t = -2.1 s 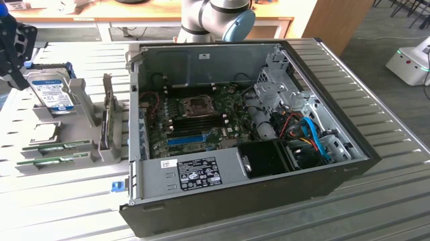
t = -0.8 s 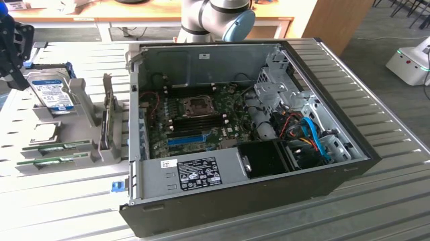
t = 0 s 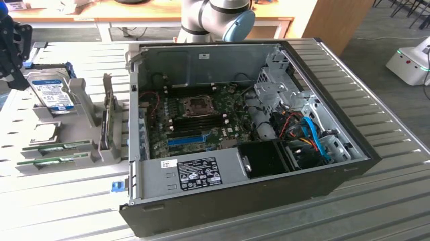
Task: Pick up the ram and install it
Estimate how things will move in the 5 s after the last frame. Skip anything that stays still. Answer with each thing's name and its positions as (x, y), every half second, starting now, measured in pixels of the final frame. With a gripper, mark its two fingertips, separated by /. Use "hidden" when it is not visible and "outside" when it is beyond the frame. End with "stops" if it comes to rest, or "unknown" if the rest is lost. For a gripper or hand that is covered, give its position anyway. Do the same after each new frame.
black two-finger gripper: (21, 88)/(27, 68) (21, 89)/(26, 70) (21, 89)/(26, 71) (21, 89)/(26, 72) (21, 89)/(26, 73) (20, 89)/(25, 74) (20, 90)/(25, 75) (20, 90)/(25, 77) (20, 90)/(25, 78) stops

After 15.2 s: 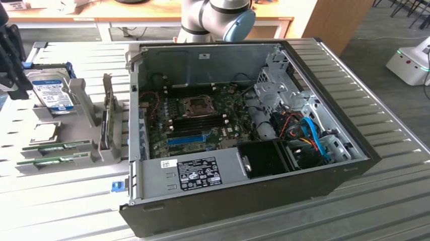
black two-finger gripper: (19, 98)/(28, 88) (19, 100)/(27, 89) (18, 101)/(27, 91) (17, 103)/(26, 92) (17, 105)/(26, 93) (17, 105)/(26, 94) (17, 105)/(26, 94) (17, 106)/(26, 95) (18, 108)/(28, 97) (21, 111)/(30, 100) (23, 114)/(32, 102)

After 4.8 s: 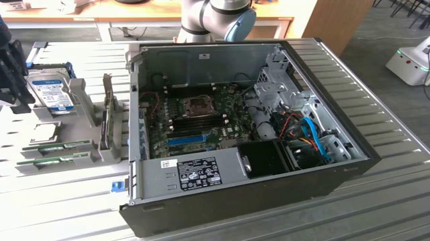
black two-finger gripper: (22, 112)/(31, 101) (25, 116)/(33, 104) (27, 119)/(36, 108) (30, 122)/(38, 111) (33, 125)/(40, 114) (35, 128)/(42, 117) (37, 131)/(44, 120) (39, 133)/(46, 122) (41, 136)/(48, 125) (43, 138)/(49, 127) (44, 140)/(50, 129)

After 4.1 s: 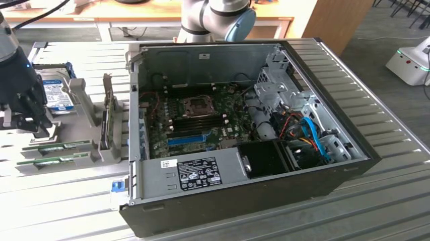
black two-finger gripper: (42, 137)/(48, 125) (43, 138)/(49, 127) (45, 140)/(50, 129) (46, 142)/(52, 131) (47, 143)/(52, 132) (48, 144)/(53, 134) (48, 146)/(54, 135) stops

